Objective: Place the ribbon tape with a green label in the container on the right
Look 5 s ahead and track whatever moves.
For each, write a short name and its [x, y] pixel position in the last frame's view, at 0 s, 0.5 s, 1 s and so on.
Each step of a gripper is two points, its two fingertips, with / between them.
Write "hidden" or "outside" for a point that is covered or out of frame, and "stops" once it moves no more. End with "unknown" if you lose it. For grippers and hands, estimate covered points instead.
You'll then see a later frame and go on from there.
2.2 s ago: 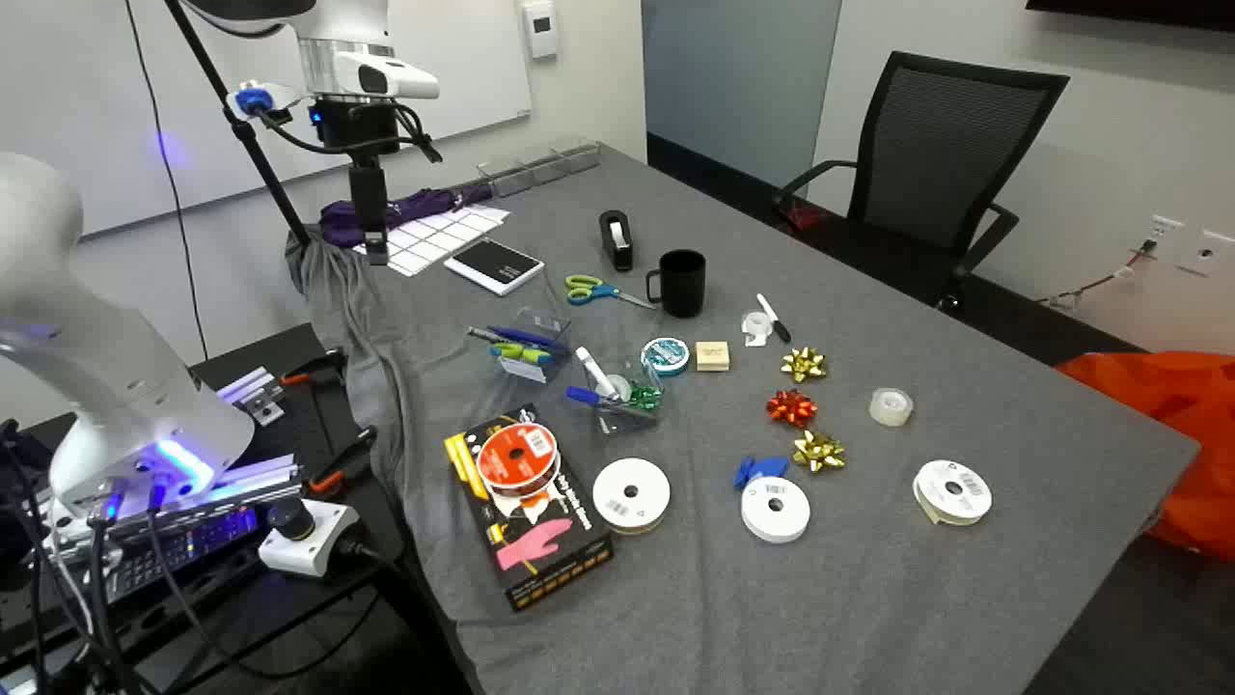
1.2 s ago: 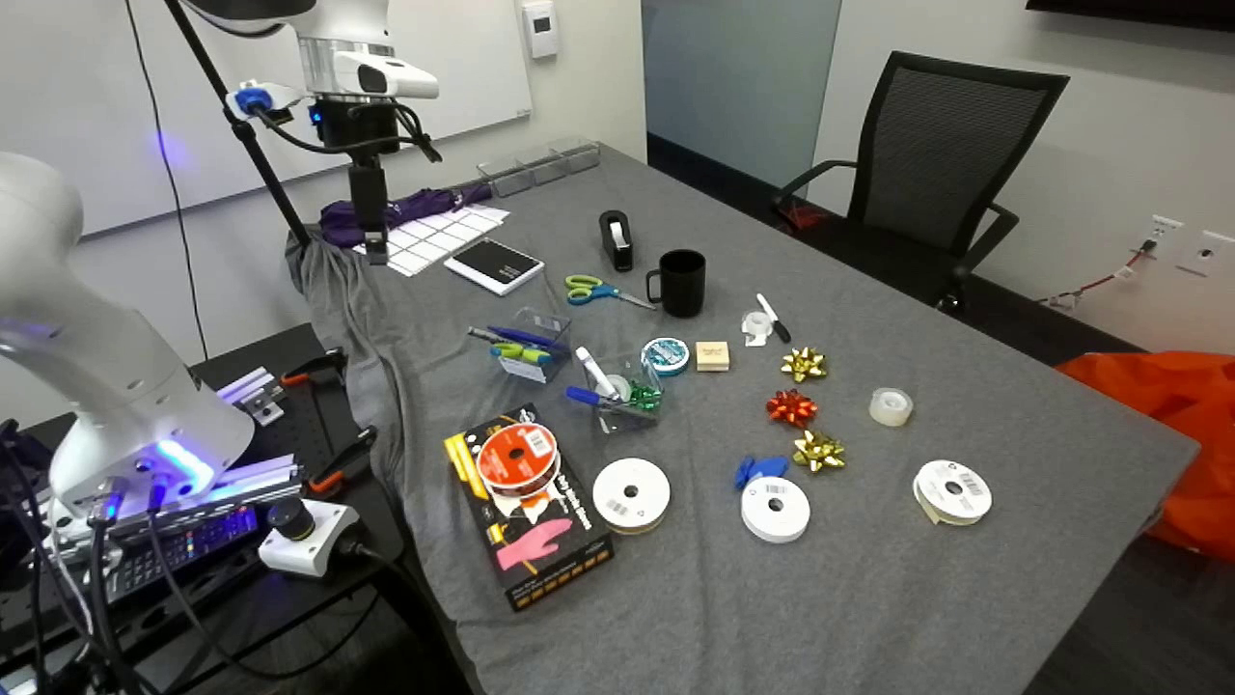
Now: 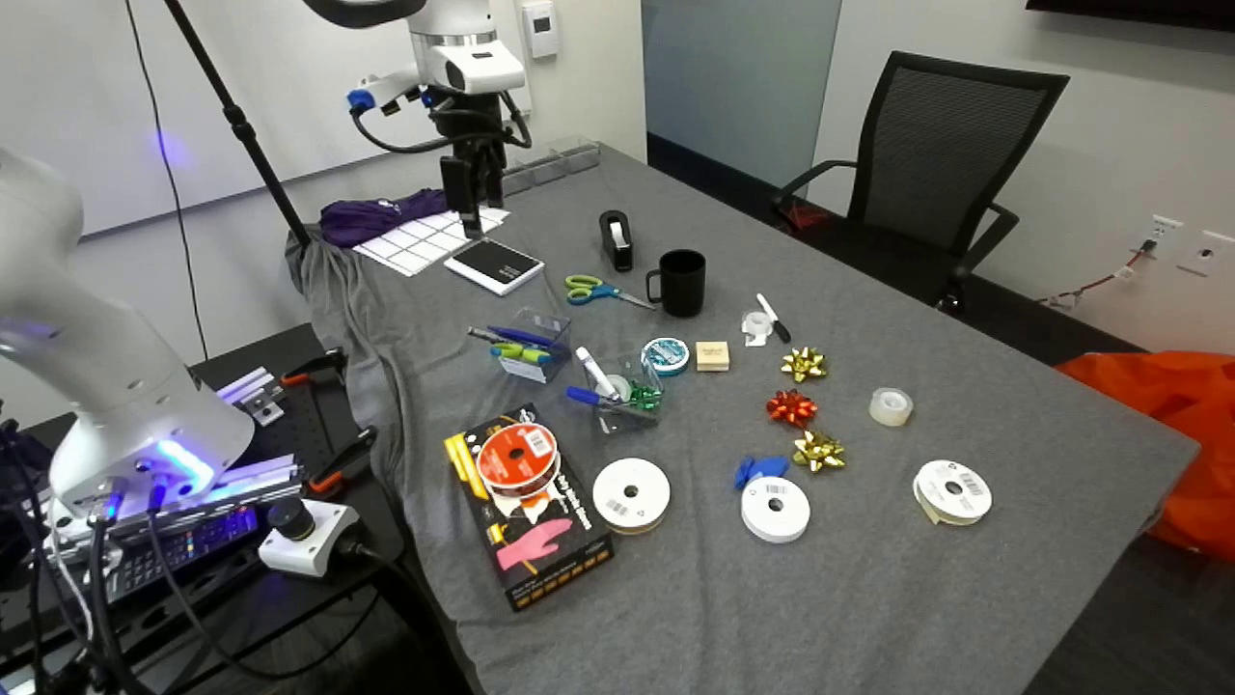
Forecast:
gripper: [476, 236]/[495, 208] [536, 213]/[542, 187] [554, 208]/[554, 183] [565, 226]/[563, 195] [616, 282]/[611, 248] [665, 305]/[659, 271] [684, 340]/[676, 307] [679, 352]/[667, 319] [672, 364]/[659, 331] [670, 368]/[657, 334] [678, 382]/[662, 351]

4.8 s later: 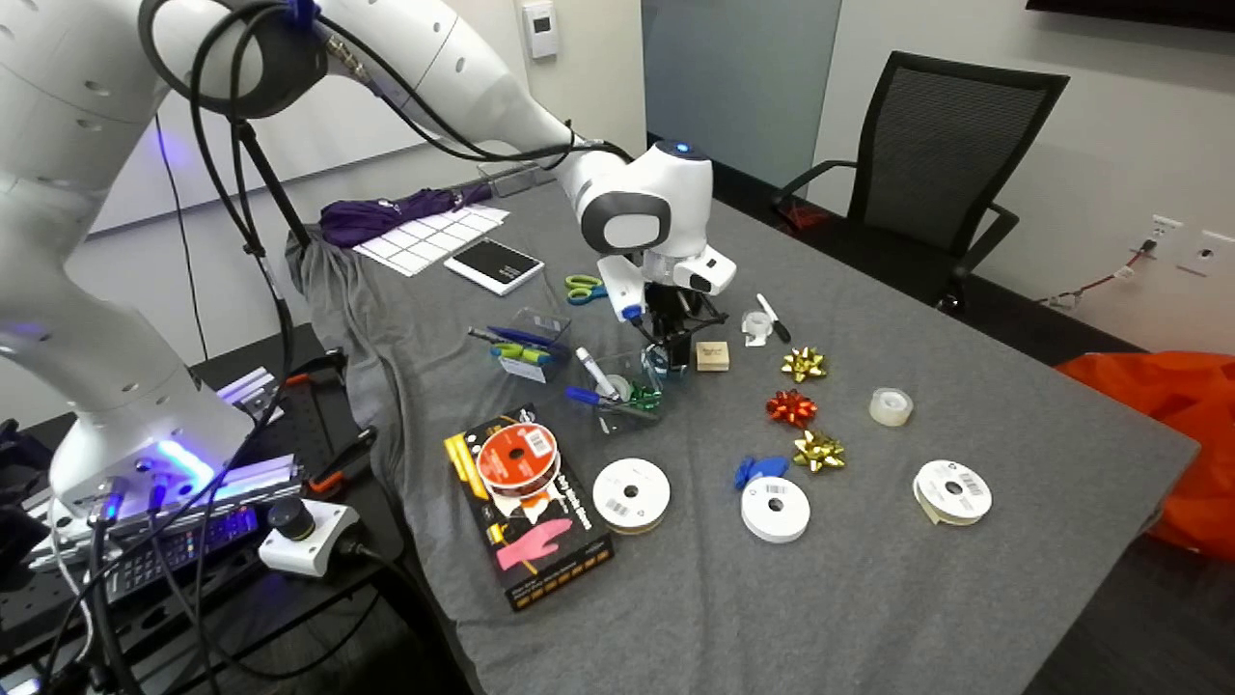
ribbon spool with green label: [666, 357] [666, 361] [670, 365] [671, 366] [670, 359] [663, 319] [642, 309] [609, 341] [599, 362] [621, 384] [621, 384]
gripper: [674, 375]/[659, 343] [680, 385]/[663, 354] [683, 387]/[668, 353] [684, 388]/[670, 358] [684, 382]/[670, 351] [681, 343]/[669, 310] [658, 333]/[647, 297] [623, 369]/[614, 332] [605, 390]/[600, 354] stops

